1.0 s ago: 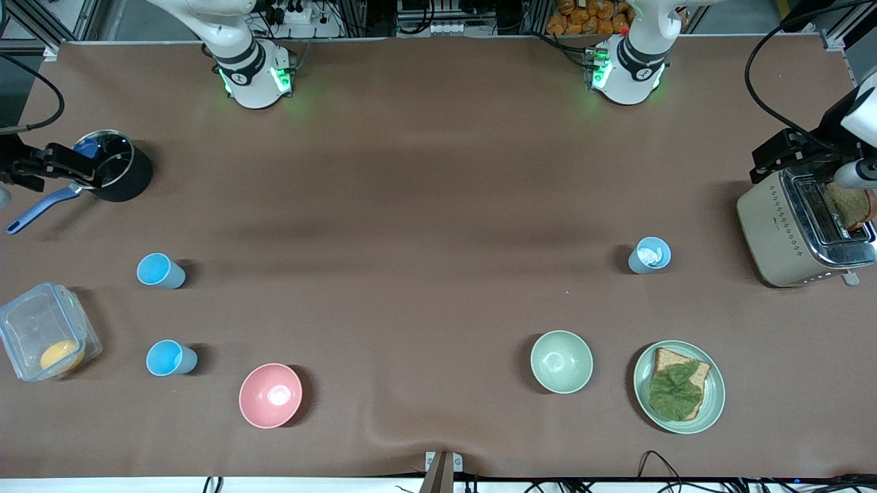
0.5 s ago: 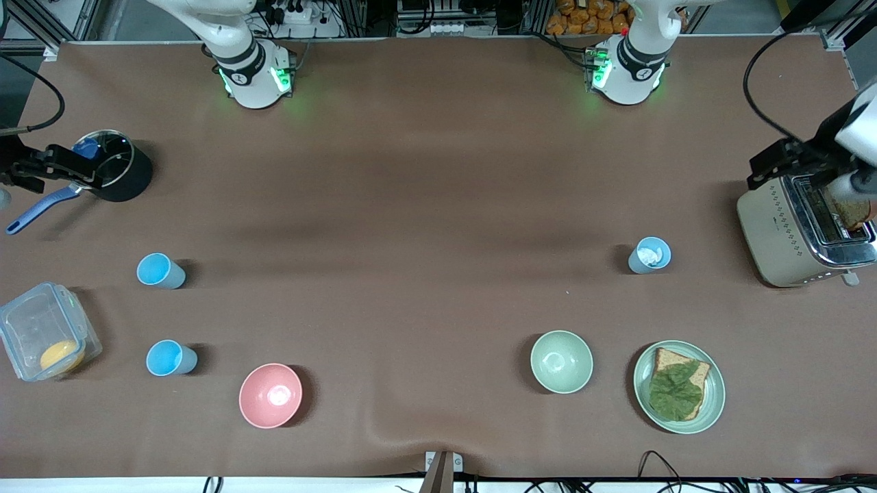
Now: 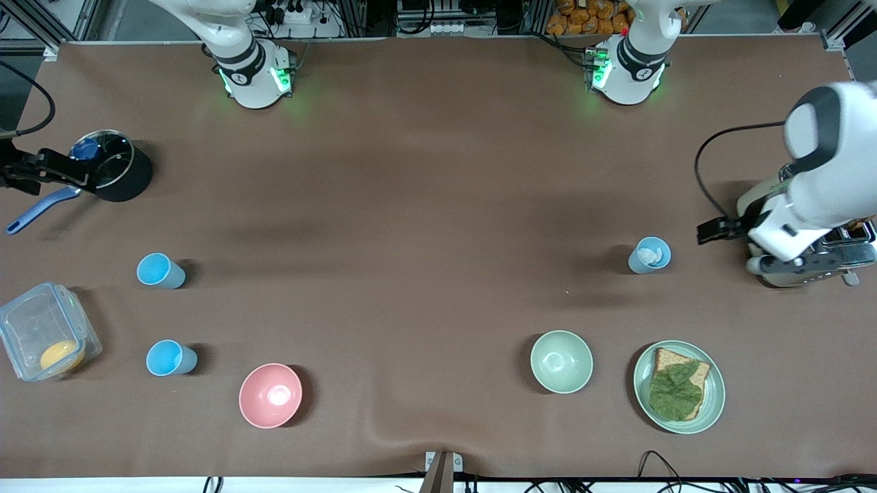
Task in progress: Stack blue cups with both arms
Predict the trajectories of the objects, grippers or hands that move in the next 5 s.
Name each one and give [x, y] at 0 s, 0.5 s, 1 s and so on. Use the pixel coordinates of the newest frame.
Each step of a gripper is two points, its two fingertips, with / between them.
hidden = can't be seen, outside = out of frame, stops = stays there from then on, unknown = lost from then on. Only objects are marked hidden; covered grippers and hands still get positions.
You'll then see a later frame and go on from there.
pale blue cup with white contents: [650, 255] [650, 255] [650, 255] [593, 254] [535, 253] [476, 248] [416, 227] [410, 216] stops
bright blue cup: [160, 271] [160, 271] [160, 271] [160, 271] [160, 271] [160, 271] [160, 271] [160, 271] [161, 269] [178, 257] [226, 244]
robot's left gripper: [700, 241]/[745, 239] [665, 248]/[704, 246] [652, 257]/[682, 255] [656, 262]/[661, 262] [598, 263]/[599, 263] [484, 248]/[485, 248] [428, 223]/[429, 223] [411, 221]/[425, 218] [447, 224]/[491, 211] [593, 251]/[642, 235] [686, 235]/[742, 227]
robot's right gripper: [42, 190]/[94, 188] [43, 191]/[94, 189] [42, 191]/[93, 189] [21, 192]/[68, 191] [19, 219]/[62, 217] [63, 245]/[101, 243] [108, 261]/[141, 260] [124, 266]/[158, 266] [141, 263]/[161, 264] [155, 256]/[156, 256] [198, 244]/[199, 244]

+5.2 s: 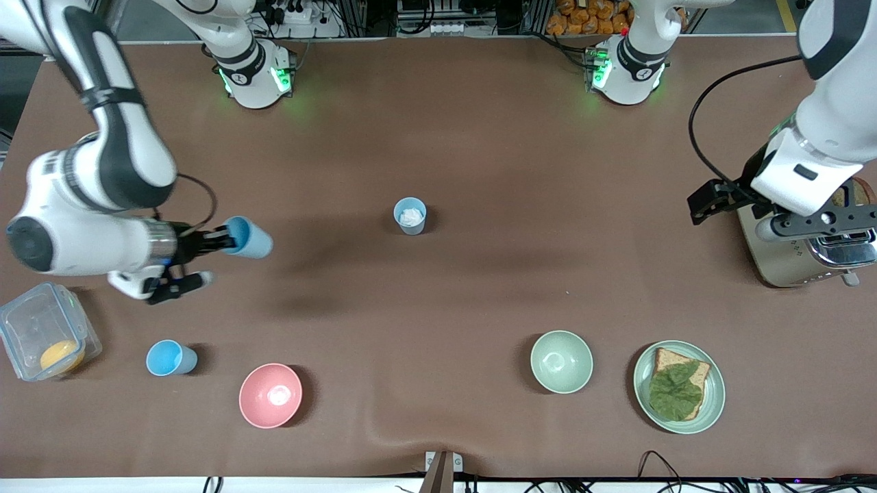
bright blue cup: [248, 238] [325, 225] [390, 208] [414, 200] [412, 202] stops
robot's left gripper: [696, 220]/[752, 214] [726, 200]/[785, 200] [734, 180]/[793, 179] [736, 173]/[797, 172] [729, 170]/[789, 171] [723, 164]/[783, 165] [724, 164]/[784, 165] [717, 163]/[775, 165] [724, 165]/[782, 166] stops
robot's right gripper: [232, 243]/[233, 242] [311, 232]/[312, 231] [385, 202]/[387, 203] [400, 198]/[401, 198] [397, 199]/[399, 200] [388, 202]/[402, 205] [294, 224]/[334, 230] [193, 237]/[234, 238] [120, 206]/[168, 205] [78, 189]/[125, 190] [82, 186]/[131, 187]

